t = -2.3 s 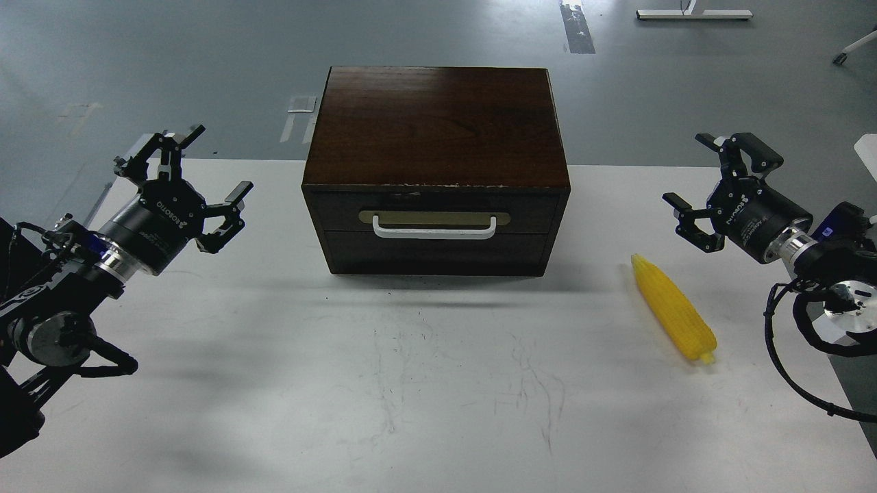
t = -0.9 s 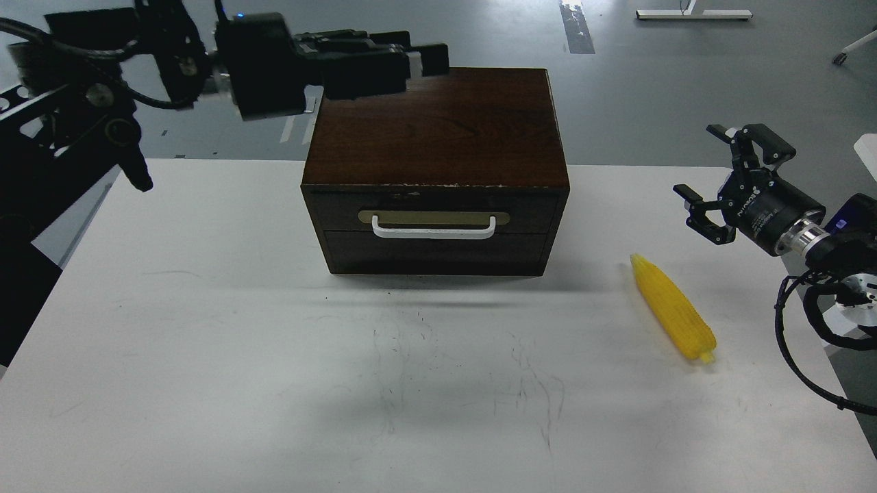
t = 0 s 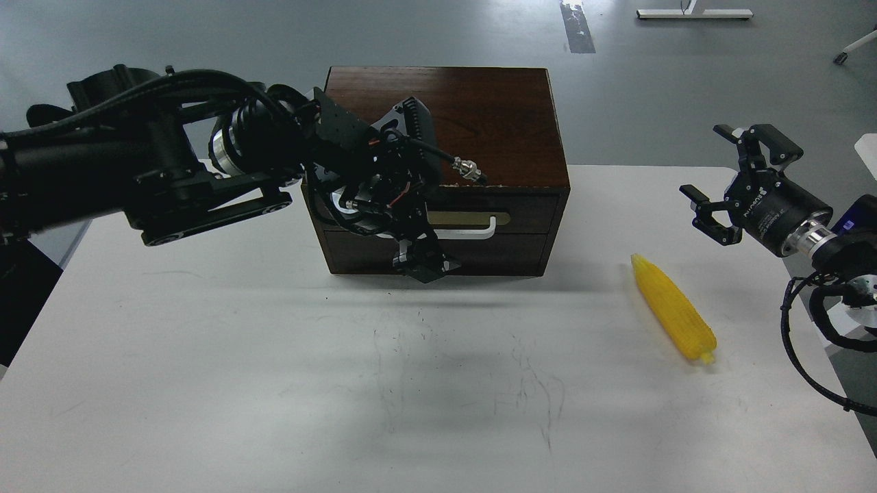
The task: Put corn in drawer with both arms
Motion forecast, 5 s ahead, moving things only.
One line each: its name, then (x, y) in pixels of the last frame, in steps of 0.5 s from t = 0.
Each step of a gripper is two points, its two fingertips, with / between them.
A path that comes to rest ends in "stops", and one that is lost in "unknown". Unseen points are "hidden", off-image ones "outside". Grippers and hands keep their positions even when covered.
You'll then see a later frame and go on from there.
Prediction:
dark wooden drawer with white handle: (434, 216) (434, 216) (434, 216) (434, 216) (435, 225) (436, 241) (436, 249) stops
robot's left gripper: (453, 264)/(443, 203) (441, 275)/(430, 217) (438, 279)/(428, 222) (443, 293)/(434, 235) (444, 323)/(441, 263) (458, 361)/(462, 294) (458, 368)/(464, 299) (530, 300)/(519, 224) (372, 51)/(372, 108) (181, 77)/(217, 138) (180, 109)/(221, 163)
robot's right gripper: (720, 128)/(686, 184) (723, 130)/(690, 185) (724, 131)/(690, 186) (724, 130)/(690, 185) (726, 130)/(692, 185) (726, 132)/(692, 187) (725, 136)/(691, 191) (733, 134)/(699, 189) (737, 131)/(702, 187) (721, 139)/(701, 195) (698, 242)/(736, 254)

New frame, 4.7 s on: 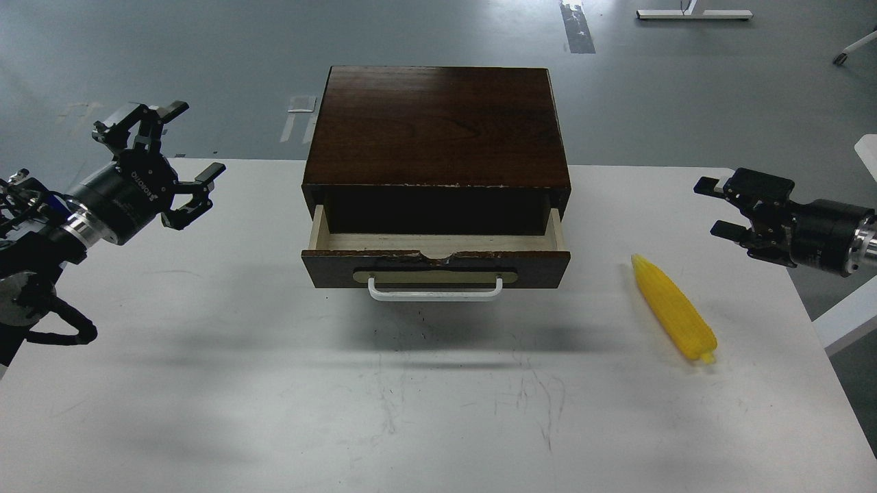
yellow corn cob: (674, 308) (674, 308) (674, 308) (678, 309) (674, 169) (455, 117) (416, 204) (428, 225) (447, 223) (459, 207) (459, 207)
robot's left gripper: (174, 100)/(213, 156) (180, 104)/(222, 158) (180, 107)/(222, 161) (178, 107)/(220, 161) (172, 101)/(215, 155) (153, 88)/(199, 144) (136, 81)/(184, 139) (132, 80)/(180, 139) (131, 80)/(179, 139) (135, 81)/(182, 139) (151, 85)/(197, 143)
robot's right gripper: (697, 190)/(714, 228) (681, 271)/(722, 271) (668, 306)/(706, 298) (669, 315)/(677, 313) (662, 168)/(670, 165) (463, 134)/(468, 123) (435, 221)/(434, 209) (447, 253)/(444, 213) (446, 255)/(443, 206) (397, 126)/(431, 72) outside/(609, 35)

